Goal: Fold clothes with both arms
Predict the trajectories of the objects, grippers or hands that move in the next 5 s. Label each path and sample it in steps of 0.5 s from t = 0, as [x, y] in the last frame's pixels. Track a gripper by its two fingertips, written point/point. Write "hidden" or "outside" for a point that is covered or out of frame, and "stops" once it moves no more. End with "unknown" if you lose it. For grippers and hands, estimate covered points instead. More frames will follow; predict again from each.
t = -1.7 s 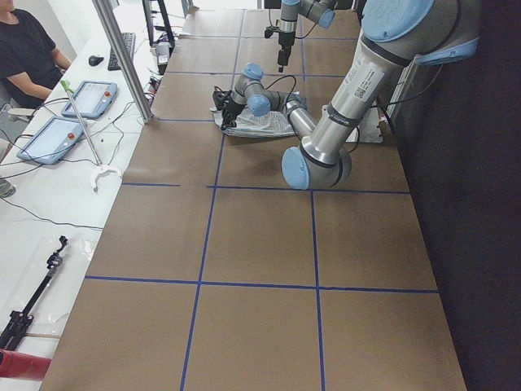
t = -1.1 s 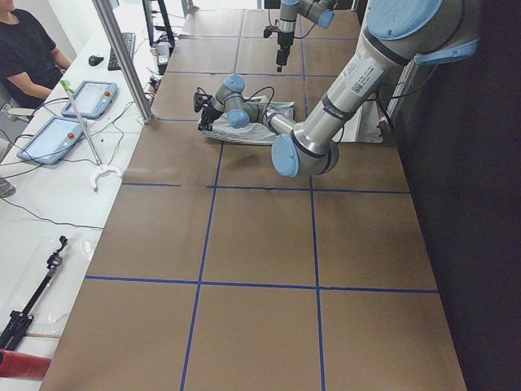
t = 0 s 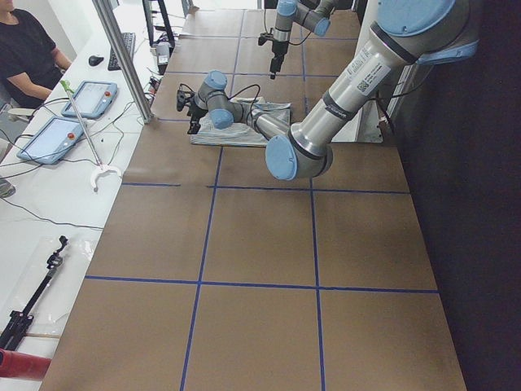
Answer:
robot's left gripper: [194, 134]/[193, 118] [215, 131]/[214, 114] [228, 130]/[227, 113] stops
robot's right gripper: [272, 82]/[277, 75] [272, 93]/[276, 83] [279, 107]/[278, 95] [283, 111]/[281, 98] [285, 110]/[282, 97] [286, 111]/[283, 97] [286, 110]/[283, 97] [286, 109]/[283, 96] [284, 105]/[280, 92] [283, 99]/[280, 85] [276, 100]/[271, 86]

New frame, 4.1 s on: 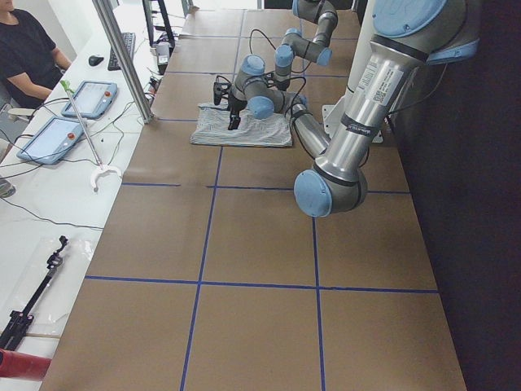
robot's right gripper: [283, 104]/[280, 91] [283, 99]/[279, 85] [274, 101]/[270, 88] [268, 110]/[264, 96] [268, 109]/[264, 95] [266, 106]/[262, 92] [263, 91]/[258, 78] [256, 85]/[252, 72] [242, 98]/[237, 84] [238, 106]/[234, 93] [239, 107]/[234, 94]

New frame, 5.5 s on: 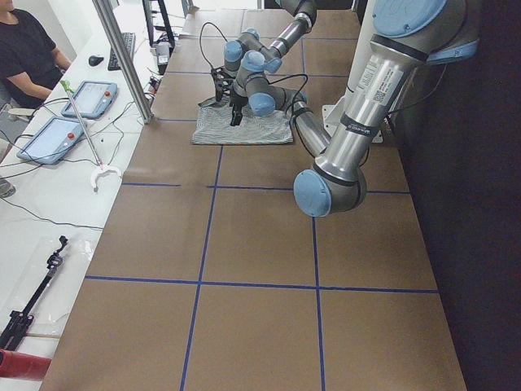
robot's left gripper: [232, 125]/[232, 107] [233, 124]/[232, 106] [259, 130]/[253, 114] [288, 141]/[279, 128] [293, 144]/[284, 133] [293, 143]/[284, 132] [292, 144]/[283, 133] [292, 144]/[283, 134] [292, 144]/[285, 135] [289, 140]/[289, 139] [290, 137]/[290, 137]
robot's right gripper: [233, 95]/[229, 82] [226, 81]/[221, 69] [235, 80]/[232, 70] [247, 79]/[245, 70] [248, 78]/[246, 69] stops

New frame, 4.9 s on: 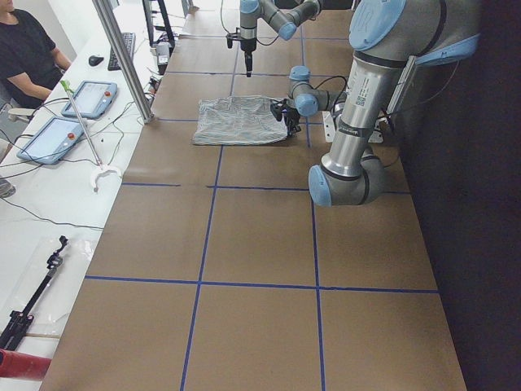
robot's right gripper: [249, 78]/[248, 69] [259, 87]/[264, 78] [270, 101]/[280, 93] [276, 111]/[287, 103] [277, 111]/[288, 103] [279, 112]/[290, 104] stops

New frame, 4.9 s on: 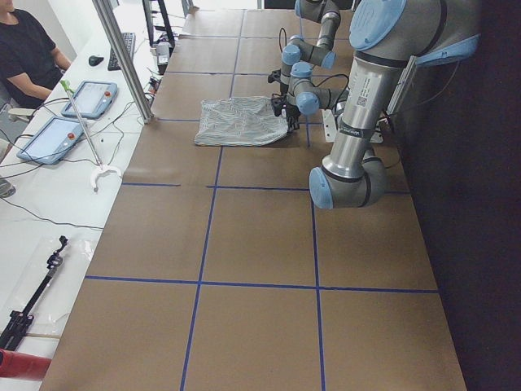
striped shirt: [243, 121] [243, 121] [243, 121] [244, 121] [250, 122] [255, 123] [255, 123] [251, 124] [247, 124] [242, 124] [237, 124]
robot's left gripper: [290, 134]/[289, 133] [289, 134]/[289, 133] [289, 133]/[289, 133] [289, 133]/[289, 133] [293, 132]/[292, 131] [304, 131]/[304, 130] [300, 130]/[300, 130] [280, 123]/[280, 123] [273, 126]/[273, 125] [256, 126]/[255, 126] [222, 138]/[221, 137]
robot's right gripper: [281, 114]/[291, 107] [282, 113]/[289, 109] [283, 112]/[285, 110] [283, 111]/[284, 110] [286, 110]/[287, 109] [297, 109]/[297, 108] [290, 106]/[290, 106] [273, 101]/[274, 100] [262, 105]/[262, 105] [246, 106]/[247, 105] [217, 106]/[218, 106]

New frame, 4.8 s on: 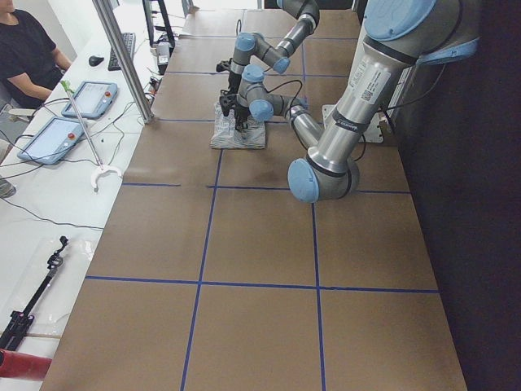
robot's left gripper: [236, 131]/[236, 130] [212, 149]/[211, 140] [206, 153]/[205, 136] [210, 155]/[209, 138] [212, 153]/[212, 136] [213, 153]/[212, 135] [208, 150]/[209, 132] [199, 163]/[205, 145] [195, 201]/[208, 181] [210, 237]/[220, 215] [214, 264]/[226, 240]
robot's right gripper: [230, 108]/[230, 107] [207, 106]/[213, 102] [202, 104]/[210, 97] [217, 110]/[218, 98] [220, 112]/[219, 98] [206, 97]/[205, 82] [204, 73]/[203, 62] [211, 32]/[210, 24] [234, 8]/[233, 1] [248, 9]/[245, 2] [259, 14]/[258, 7]

